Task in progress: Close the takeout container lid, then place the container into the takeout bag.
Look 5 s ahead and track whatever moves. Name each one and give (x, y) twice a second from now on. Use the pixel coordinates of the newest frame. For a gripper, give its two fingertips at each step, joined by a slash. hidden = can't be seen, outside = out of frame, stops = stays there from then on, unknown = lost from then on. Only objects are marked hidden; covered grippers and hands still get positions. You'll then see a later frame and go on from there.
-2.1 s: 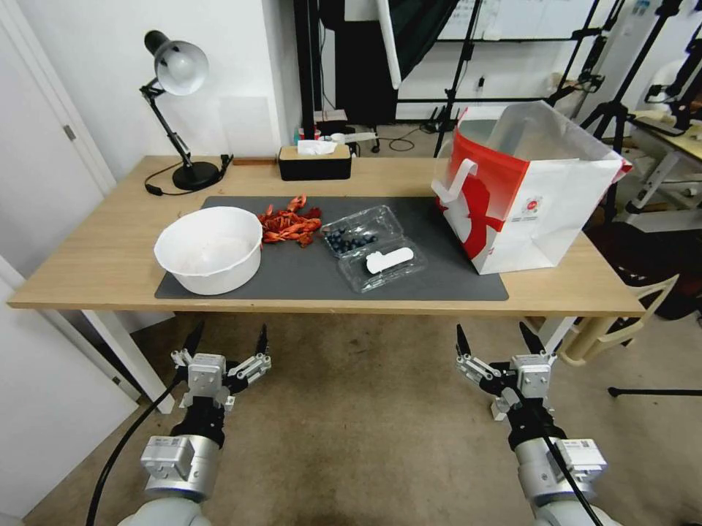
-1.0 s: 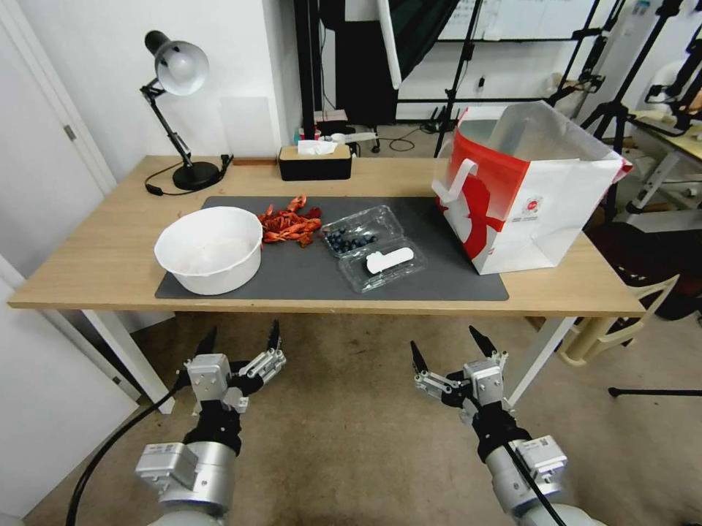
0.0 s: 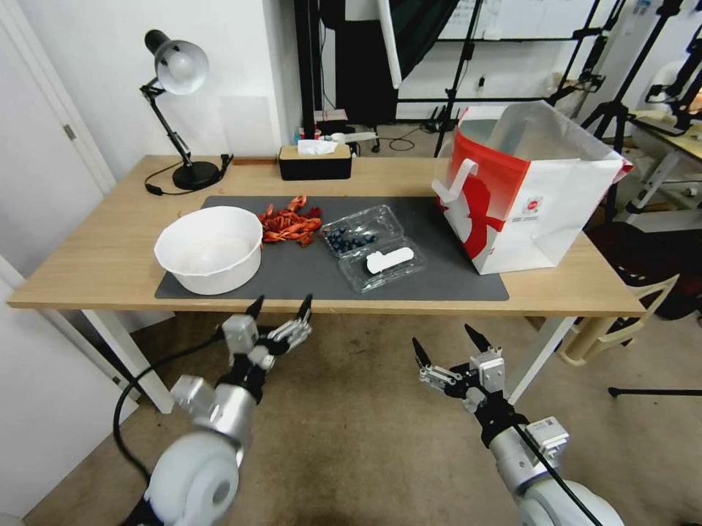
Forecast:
robot's left gripper: (264, 298)/(309, 297) (314, 274)/(349, 267) (323, 263)/(353, 245) (311, 255)/(339, 235) (317, 246)/(345, 225) (323, 241)/(350, 220) (332, 238)/(360, 217) (339, 235)/(367, 213) (343, 231)/(371, 209) (333, 219)/(364, 201) (287, 219)/(333, 227)
robot's right gripper: (464, 326)/(414, 340) (467, 335)/(416, 346) (466, 340)/(416, 350) (465, 344)/(415, 355) (465, 348)/(415, 358) (465, 350)/(415, 361) stops

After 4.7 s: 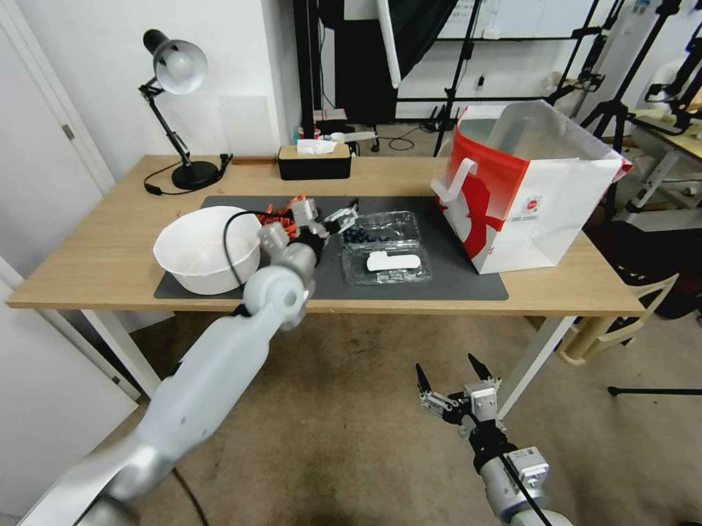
robot's left gripper: (320, 209)/(356, 198) (253, 253)/(303, 266) (208, 323)/(262, 331) (207, 327)/(261, 334) (220, 321)/(272, 328) (259, 297)/(304, 299) (307, 267)/(334, 246) (331, 261)/(358, 238) (343, 264)/(370, 243) (346, 260)/(373, 239) (348, 261)/(378, 241)
robot's right gripper: (467, 356)/(417, 366) (469, 349)/(418, 360) (486, 339)/(431, 347) (486, 341)/(430, 348) (485, 341)/(429, 349) (479, 340)/(424, 349) (471, 345)/(418, 355) (472, 347)/(419, 356) (475, 350)/(422, 359) stops

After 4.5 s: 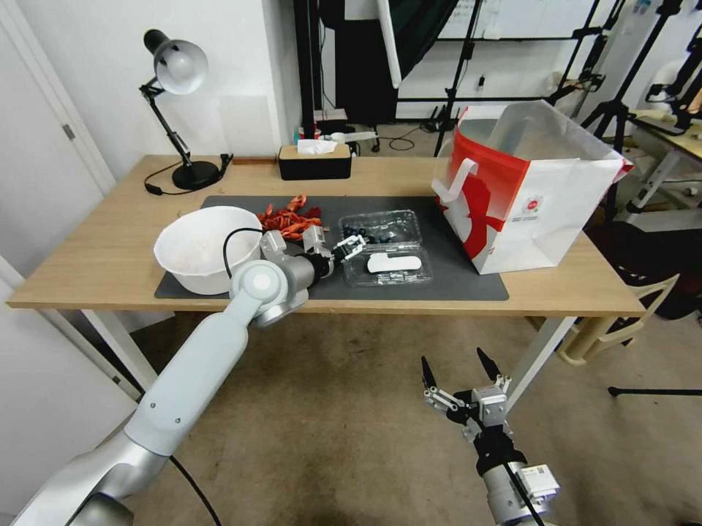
clear plastic takeout container: (384, 248) (385, 247) (385, 247) (386, 247) (385, 239) (383, 232) (383, 229) stops
robot's left gripper: (346, 260)/(373, 239) (348, 261)/(378, 241) (350, 266)/(379, 245) (356, 265)/(383, 242) (354, 253)/(378, 226) (353, 247)/(375, 218) (355, 240)/(374, 207) (361, 234)/(379, 198) (362, 223)/(377, 185) (368, 218)/(383, 180) (370, 213)/(386, 176)

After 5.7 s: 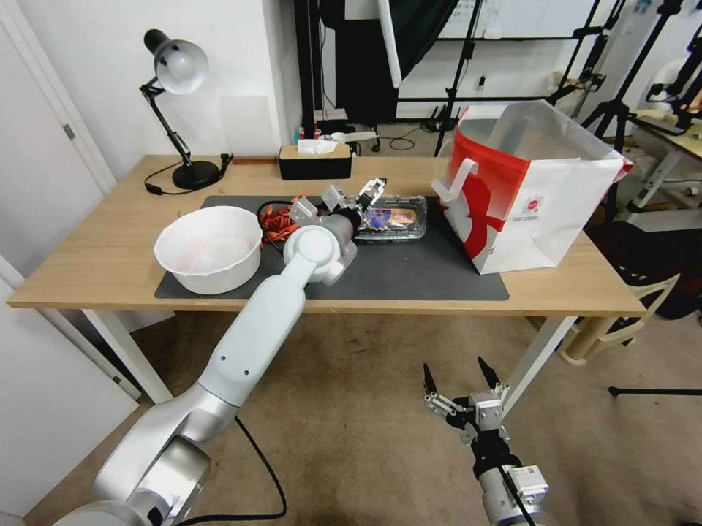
robot's left gripper: (366, 210)/(386, 176) (355, 212)/(380, 192) (359, 209)/(371, 205) (359, 212)/(359, 212) stops
robot's right gripper: (477, 359)/(425, 366) (476, 359)/(424, 366) (475, 359)/(423, 367) (470, 338)/(421, 343) (472, 286)/(441, 276) (445, 259)/(417, 245) (424, 237)/(394, 224) (431, 206)/(399, 194) (434, 210)/(399, 200) (429, 220)/(396, 212) (426, 221)/(393, 214)

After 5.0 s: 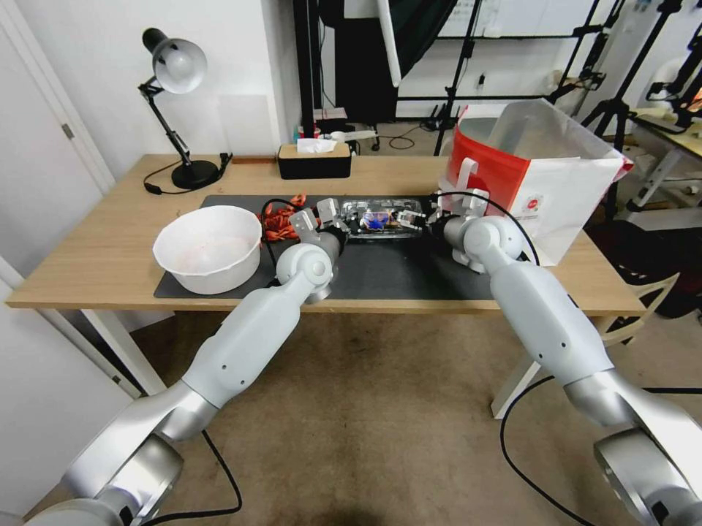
clear plastic takeout container: (380, 220) (380, 221) (380, 222) (381, 222) (382, 220) (379, 217) (372, 214) (364, 200) (371, 153) (438, 91) (541, 107)
robot's left gripper: (357, 213)/(357, 213) (357, 213)/(357, 213) (360, 209)/(360, 209) (362, 206)/(363, 206) (350, 201)/(350, 201) (300, 221)/(316, 221) (252, 273)/(296, 275) (243, 293)/(290, 293) (233, 304)/(280, 302) (230, 307)/(277, 304) (237, 307)/(284, 305)
robot's right gripper: (426, 221)/(393, 214) (419, 223)/(389, 213) (412, 229)/(392, 221) (406, 225)/(403, 223) (411, 223)/(410, 223) (404, 216)/(403, 216) (396, 208)/(395, 207) (396, 193)/(395, 192) (398, 147)/(397, 146) (483, 71)/(482, 70) (602, 78)/(602, 77)

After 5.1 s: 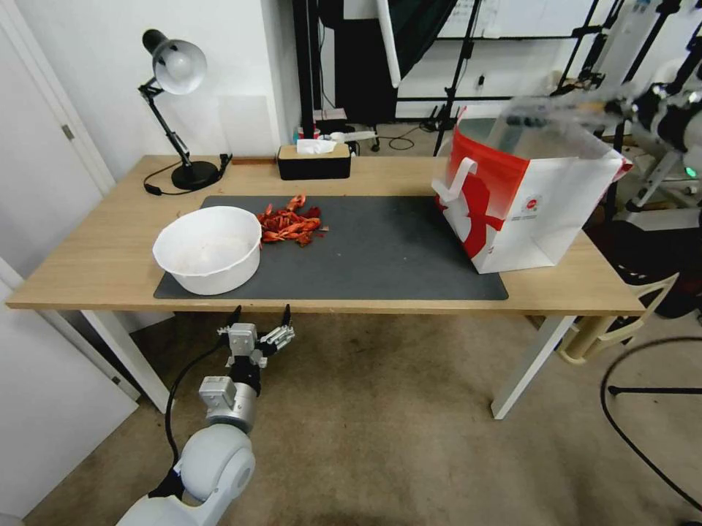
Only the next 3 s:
clear plastic takeout container: (562, 111) (550, 136) (526, 155) stops
robot's left gripper: (241, 306)/(287, 305) (245, 306)/(291, 305) (244, 305)/(290, 304) (245, 303)/(291, 301) (242, 298)/(288, 297) (241, 311)/(287, 311) (244, 317)/(290, 319)
robot's right gripper: (617, 96)/(616, 95) (616, 122)/(610, 114) (600, 128)/(579, 100) (547, 127)/(506, 109) (522, 203)/(470, 210) (521, 282)/(469, 286) (507, 316)/(456, 318)

